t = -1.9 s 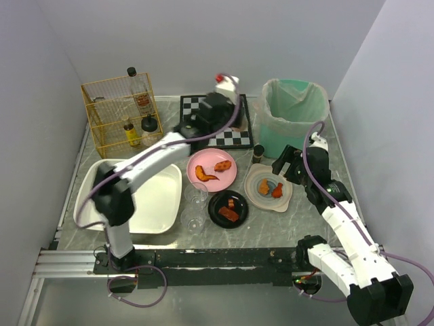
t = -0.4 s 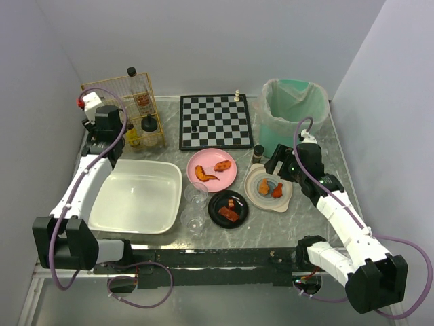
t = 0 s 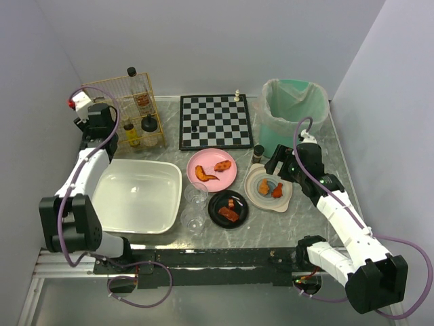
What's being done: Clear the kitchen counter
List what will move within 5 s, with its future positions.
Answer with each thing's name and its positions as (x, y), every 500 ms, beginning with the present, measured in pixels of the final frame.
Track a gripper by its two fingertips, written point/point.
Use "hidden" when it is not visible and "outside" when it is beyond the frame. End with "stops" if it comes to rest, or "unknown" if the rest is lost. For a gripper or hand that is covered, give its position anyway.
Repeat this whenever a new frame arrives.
robot's left gripper: (93, 130)/(103, 122) (98, 132)/(108, 125) (105, 137)/(115, 131) (104, 139)/(119, 129) (88, 124)/(108, 109) (143, 93)/(167, 87) (233, 132)/(253, 139) (249, 145)/(268, 155) (251, 145)/(268, 154) (251, 151)/(262, 157) (253, 152)/(261, 156)
robot's right gripper: (266, 166)/(286, 172) (266, 166)/(285, 173) (266, 167)/(285, 173) (266, 167)/(285, 173) (266, 166)/(286, 172) (276, 158)/(296, 166) (285, 154)/(306, 163) (286, 158)/(306, 167) (284, 159)/(304, 169) (284, 161)/(303, 171) (282, 162)/(301, 172)

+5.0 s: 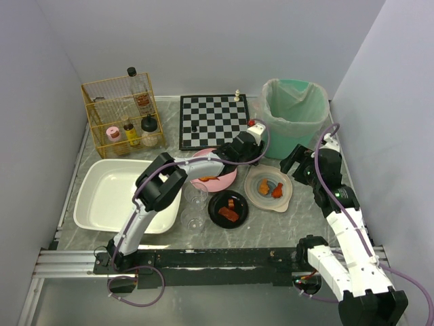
robot's left gripper: (253, 152)/(261, 156) (238, 120)/(247, 124) (130, 89)/(142, 88) (93, 106)/(103, 102) (92, 113)/(101, 108) (98, 119)/(108, 115) (103, 117)/(112, 113) (102, 116)/(115, 112) (99, 118)/(117, 110) (87, 99)/(107, 87) (154, 128)/(177, 124)
robot's right gripper: (282, 162)/(301, 172) (279, 163)/(299, 172) (275, 163)/(294, 171) (270, 164)/(288, 171) (269, 164)/(287, 172) (268, 164)/(286, 172) (268, 164)/(286, 172) (268, 164)/(285, 172) (268, 164)/(285, 172) (267, 164)/(285, 171) (261, 161)/(278, 168)

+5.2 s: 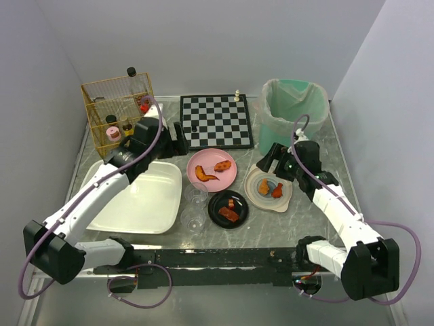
clear drinking glass: (197, 196) (197, 196) (197, 196) (197, 196) (197, 194) (202, 183) (209, 163) (217, 143) (222, 139) stops
robot's left gripper: (165, 147)/(188, 144) (155, 151)/(176, 143) (153, 153)/(172, 144) (153, 152)/(171, 143) (151, 151)/(169, 142) (151, 147)/(169, 139) (173, 132)/(184, 125) (196, 135)/(202, 131) (203, 140)/(207, 136) (211, 144)/(214, 142) (214, 143)/(216, 142)
robot's right gripper: (257, 164)/(274, 170) (219, 172)/(235, 171) (204, 189)/(219, 186) (200, 190)/(211, 187) (205, 190)/(205, 189) (211, 180)/(211, 180) (223, 157)/(223, 157) (227, 139)/(227, 139) (230, 137)/(230, 137) stops

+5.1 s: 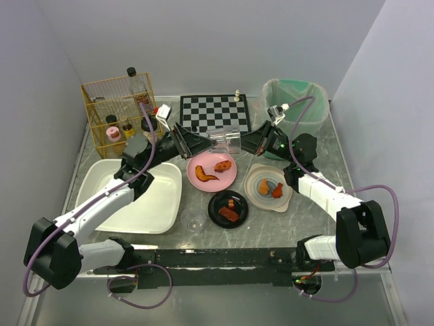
clear drinking glass: (224, 141) (210, 139) (155, 134) hidden (163, 185) stops
clear drinking glass: (193, 220) (193, 220) (193, 220) (193, 220) (193, 220) (193, 220) (193, 220) (193, 220) (193, 220) (192, 220) (208, 190)
robot's left gripper: (214, 143)/(217, 141) (200, 138)/(207, 136) (139, 156)/(155, 149) (144, 182)/(161, 176) (148, 186)/(165, 180) (148, 187)/(170, 180) (145, 164)/(169, 154) (147, 154)/(168, 142) (147, 151)/(166, 139) (144, 152)/(163, 140) (150, 149)/(169, 138)
robot's right gripper: (231, 139)/(231, 139) (239, 134)/(246, 138) (246, 140)/(258, 145) (243, 145)/(256, 150) (243, 147)/(256, 152) (242, 151)/(255, 156) (226, 167)/(240, 167) (203, 208)/(214, 202) (198, 212)/(205, 208) (198, 210)/(198, 210) (213, 192)/(213, 192)

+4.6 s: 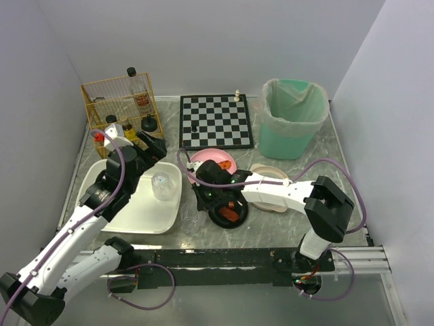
clear drinking glass: (192, 219) (215, 178) (223, 145) (223, 144) (223, 144) (224, 145) (224, 145) (220, 144) (179, 128) (147, 152) (151, 195)
robot's left gripper: (144, 152)/(163, 140) (155, 146)/(173, 136) (187, 139)/(198, 136) (202, 146)/(207, 146) (214, 149)/(215, 150) (217, 149)/(218, 149) (219, 150)/(219, 150) (216, 149)/(218, 149) (164, 137)/(176, 130) (129, 161)/(149, 154) (141, 196)/(161, 193)
robot's right gripper: (199, 209)/(199, 209) (225, 173)/(225, 173) (234, 144)/(234, 144) (233, 140)/(233, 140) (232, 140)/(232, 140) (232, 143)/(232, 143) (232, 143)/(232, 143) (232, 144)/(234, 147) (249, 130)/(265, 139) (257, 145)/(277, 153) (253, 148)/(272, 156)

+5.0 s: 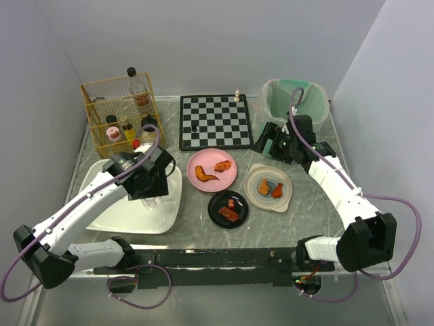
clear drinking glass: (151, 194) (158, 207) (160, 210) stops
small black plate: (228, 209) (228, 209) (228, 209) (228, 209) (228, 209) (228, 209) (228, 209) (228, 209) (227, 209) (225, 210) (224, 186)
red-brown meat slab: (229, 214) (229, 214) (229, 214) (229, 214) (229, 214) (229, 214) (229, 214) (229, 214) (227, 214) (225, 215) (224, 191)
small meat cube: (231, 203) (231, 203) (231, 203) (231, 203) (231, 203) (231, 203) (231, 203) (231, 203) (229, 203) (227, 203) (226, 180)
robot's left gripper: (141, 196)/(161, 193) (146, 208)/(165, 204) (151, 210)/(169, 207) (149, 211)/(174, 206) (151, 170)/(178, 164) (170, 145)/(193, 141) (189, 144)/(210, 141) (194, 144)/(214, 141) (195, 146)/(215, 143) (195, 146)/(215, 143) (195, 139)/(215, 137)
robot's right gripper: (253, 148)/(272, 156) (253, 149)/(272, 155) (252, 150)/(270, 155) (252, 152)/(270, 156) (252, 153)/(270, 158) (241, 177)/(259, 179) (249, 205)/(262, 208) (245, 211)/(255, 213) (242, 209)/(245, 209) (241, 208)/(241, 208) (242, 188)/(242, 188)

